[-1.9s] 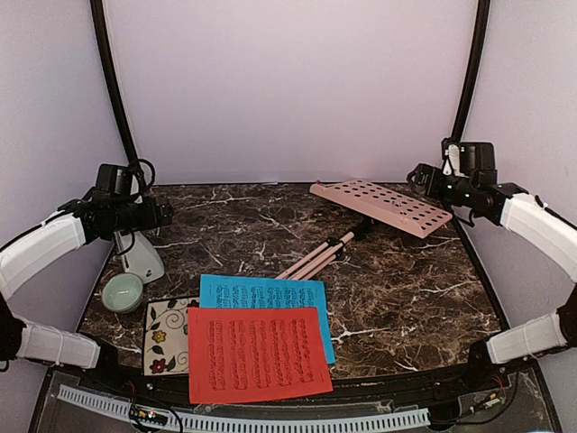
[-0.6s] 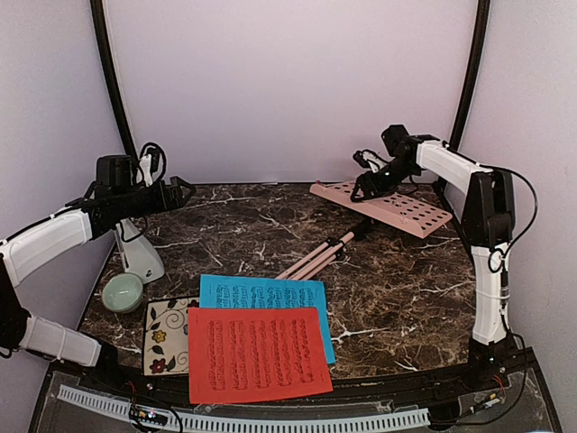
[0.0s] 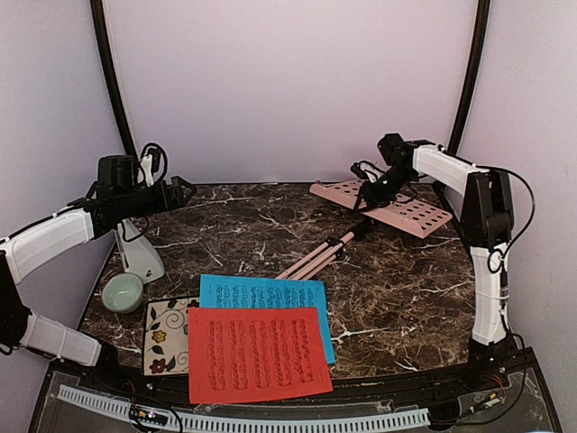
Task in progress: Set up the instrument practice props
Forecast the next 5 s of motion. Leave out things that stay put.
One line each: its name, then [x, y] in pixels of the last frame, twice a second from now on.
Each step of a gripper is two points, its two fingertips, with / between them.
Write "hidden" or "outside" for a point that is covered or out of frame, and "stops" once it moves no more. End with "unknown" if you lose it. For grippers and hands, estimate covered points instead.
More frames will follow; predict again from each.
pink music stand: [365, 219] [366, 220] [371, 215] [366, 150] [348, 130] [330, 111] [312, 94] [308, 96] [304, 96] [296, 95] [293, 96]
robot's left gripper: [172, 197]/[196, 190] [173, 197]/[197, 189] [174, 196]/[197, 188] [176, 195]/[199, 188] [209, 181]/[229, 186] [264, 191]/[281, 203] [276, 175]/[291, 183] [279, 174]/[289, 178] [279, 168]/[293, 172] [284, 171]/[289, 172] [283, 171]/[287, 171]
robot's right gripper: [355, 211]/[361, 210] [361, 209]/[361, 209] [365, 200]/[366, 199] [367, 136]/[367, 136] [334, 119]/[335, 118] [310, 107]/[310, 106] [305, 105]/[305, 104] [297, 111]/[297, 110] [295, 112]/[295, 111] [286, 112]/[297, 79] [327, 85]/[374, 49]

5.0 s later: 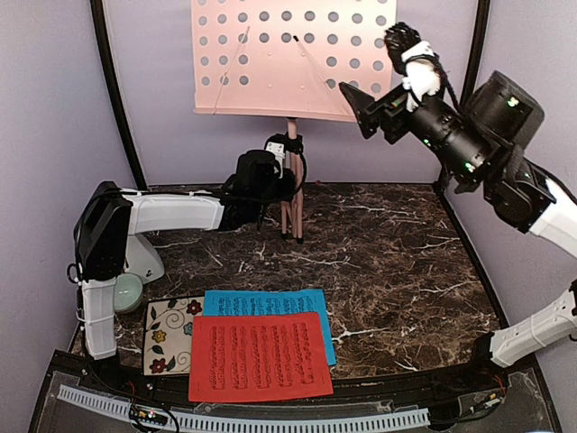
pink music stand: [293, 96] [294, 96] [293, 97] [292, 97] [290, 96] [290, 100] [289, 105] [286, 112] [290, 116] [287, 107] [287, 106]
robot's left gripper: [283, 171]/[287, 171] [283, 171]/[288, 172] [284, 171]/[288, 172] [284, 171]/[288, 172] [284, 171]/[288, 172] [282, 173]/[286, 174] [274, 184]/[278, 185] [271, 200]/[275, 202] [273, 203]/[277, 206] [268, 185]/[272, 187] [267, 182]/[270, 185]
robot's right gripper: [335, 88]/[382, 55] [330, 208]/[359, 190] [304, 198]/[323, 189] [293, 186]/[307, 179] [294, 185]/[298, 183] [299, 191]/[302, 189] [301, 203]/[305, 200] [312, 218]/[315, 215] [315, 223]/[318, 220] [307, 202]/[311, 200] [307, 199]/[310, 197]

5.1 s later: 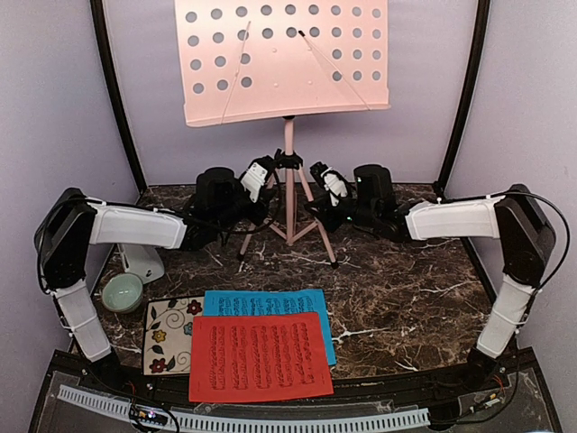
robot's left gripper: [268, 187]/[271, 190] [267, 202]/[270, 205] [269, 208]/[272, 211] [269, 181]/[272, 184] [271, 189]/[274, 192] [269, 189]/[272, 192] [257, 180]/[268, 189] [232, 191]/[251, 201] [242, 283]/[253, 291] [249, 312]/[260, 318] [252, 309]/[264, 316]
robot's right gripper: [309, 205]/[312, 202] [317, 221]/[320, 218] [321, 228]/[324, 225] [314, 199]/[317, 197] [321, 209]/[324, 206] [314, 210]/[317, 208] [305, 208]/[318, 203] [310, 202]/[334, 193] [315, 274]/[333, 264] [304, 304]/[318, 293] [304, 320]/[314, 312]

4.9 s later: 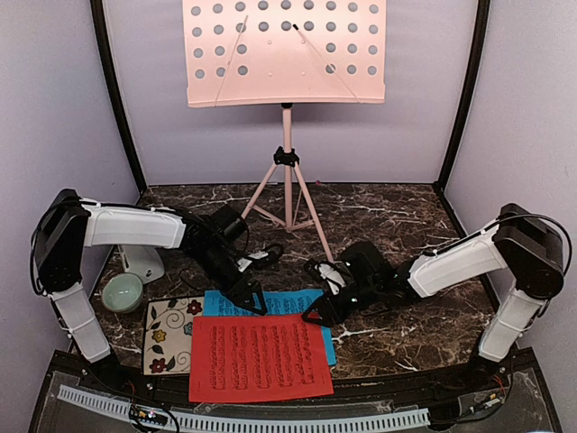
red sheet music: [259, 356] [258, 359] [260, 361] [261, 363] [263, 363] [267, 351] [275, 342] [277, 329] [283, 309] [294, 277] [300, 271]
robot's left gripper: [254, 306]/[265, 313] [250, 314]/[263, 322] [256, 318]/[264, 322] [250, 322]/[260, 327] [254, 325]/[254, 325] [262, 309]/[262, 309] [272, 300]/[272, 300] [280, 286]/[280, 286] [238, 238]/[256, 267] [229, 255]/[241, 274] [225, 243]/[236, 265]
robot's right gripper: [303, 318]/[314, 308] [303, 318]/[310, 311] [304, 316]/[310, 311] [304, 315]/[310, 310] [305, 316]/[312, 310] [308, 299]/[322, 282] [305, 303]/[313, 284] [306, 306]/[307, 301] [315, 298]/[315, 297] [326, 282]/[326, 282] [331, 282]/[331, 282]

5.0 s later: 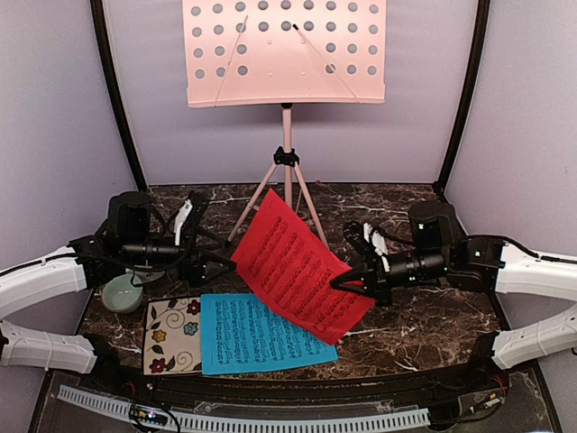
red sheet music: [300, 271] [301, 272] [301, 284] [293, 277] [288, 266] [284, 279] [284, 282] [283, 281] [279, 303] [285, 300] [300, 269]
robot's left gripper: [225, 243]/[235, 266] [231, 254]/[238, 278] [229, 249]/[235, 270] [236, 256]/[234, 261] [234, 252]/[234, 252] [237, 260]/[237, 260] [233, 264]/[233, 264] [231, 282]/[231, 282] [231, 286]/[231, 286] [237, 281]/[237, 281] [231, 251]/[228, 268]
robot's right gripper: [331, 284]/[331, 283] [337, 287]/[337, 286] [340, 299]/[340, 298] [343, 294]/[343, 290] [331, 301]/[336, 277] [319, 294]/[327, 265] [329, 306]/[337, 270] [336, 304]/[345, 262] [336, 301]/[344, 258] [309, 306]/[307, 288] [319, 283]/[319, 282]

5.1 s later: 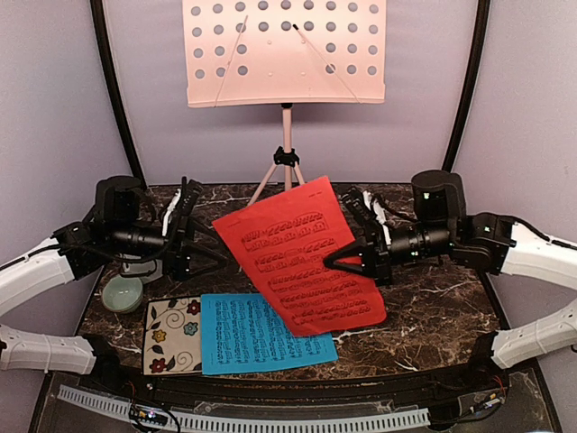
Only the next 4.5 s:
red sheet music: [305, 257] [311, 175] [327, 80] [329, 33] [315, 30] [301, 28] [285, 27] [273, 31] [261, 36] [256, 43]
robot's left gripper: [225, 242]/[225, 261] [211, 152]/[224, 162] [197, 76]/[219, 79] [218, 46]/[238, 48] [233, 49]/[236, 49] [234, 50]/[235, 50] [243, 50]/[244, 51] stops
robot's right gripper: [325, 261]/[325, 260] [334, 173]/[334, 172] [354, 77]/[354, 77] [364, 17]/[364, 17] [346, 16]/[347, 16] [345, 15]/[345, 15] [315, 15]/[316, 15] [294, 23]/[294, 23] [284, 30]/[297, 19] [289, 46]/[303, 34]

